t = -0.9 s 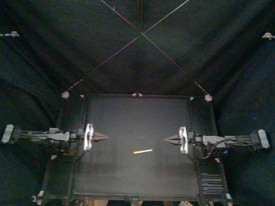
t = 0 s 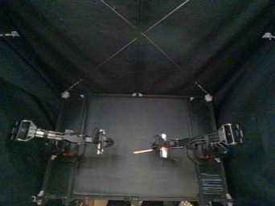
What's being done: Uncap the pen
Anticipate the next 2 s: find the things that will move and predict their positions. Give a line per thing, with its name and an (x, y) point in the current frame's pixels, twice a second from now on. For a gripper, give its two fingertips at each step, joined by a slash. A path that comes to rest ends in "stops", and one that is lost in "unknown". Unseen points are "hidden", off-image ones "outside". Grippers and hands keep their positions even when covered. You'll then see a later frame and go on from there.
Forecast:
white pen with orange cap: (143, 151) (143, 151) (141, 150) (139, 149) (137, 148)
left gripper: (114, 141)/(114, 143) (119, 138)/(118, 150) (123, 139)/(124, 150) (128, 140)/(127, 151) (130, 141)/(129, 151)
right gripper: (152, 145)/(152, 148) (147, 149)/(147, 151) (145, 149)/(145, 151) (144, 148)/(144, 150) (143, 147)/(143, 149)

